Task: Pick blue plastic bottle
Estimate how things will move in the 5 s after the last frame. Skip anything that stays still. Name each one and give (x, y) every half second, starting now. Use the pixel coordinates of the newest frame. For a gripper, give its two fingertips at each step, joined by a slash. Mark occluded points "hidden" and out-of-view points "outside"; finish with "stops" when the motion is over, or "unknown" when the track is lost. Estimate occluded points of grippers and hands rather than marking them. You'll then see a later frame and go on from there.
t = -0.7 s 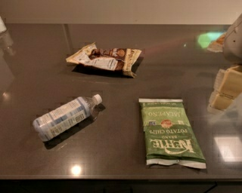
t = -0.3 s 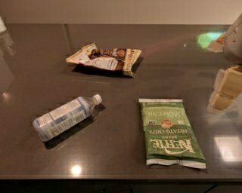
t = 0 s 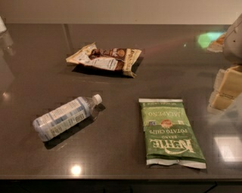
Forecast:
blue plastic bottle: (66, 118) (66, 118) (66, 118) (66, 118) (66, 118) (66, 118) (66, 118) (66, 117) (65, 112) (62, 104) (57, 90)
robot gripper: (213, 112)/(209, 49) (169, 110)/(166, 54) (140, 113)/(138, 61) (120, 120)/(117, 67) (99, 126)/(97, 74) (88, 133)/(82, 81) (79, 135)/(71, 83) (73, 130)/(65, 95) (70, 122)/(64, 102) (67, 114)/(62, 96) (63, 101)/(59, 83)

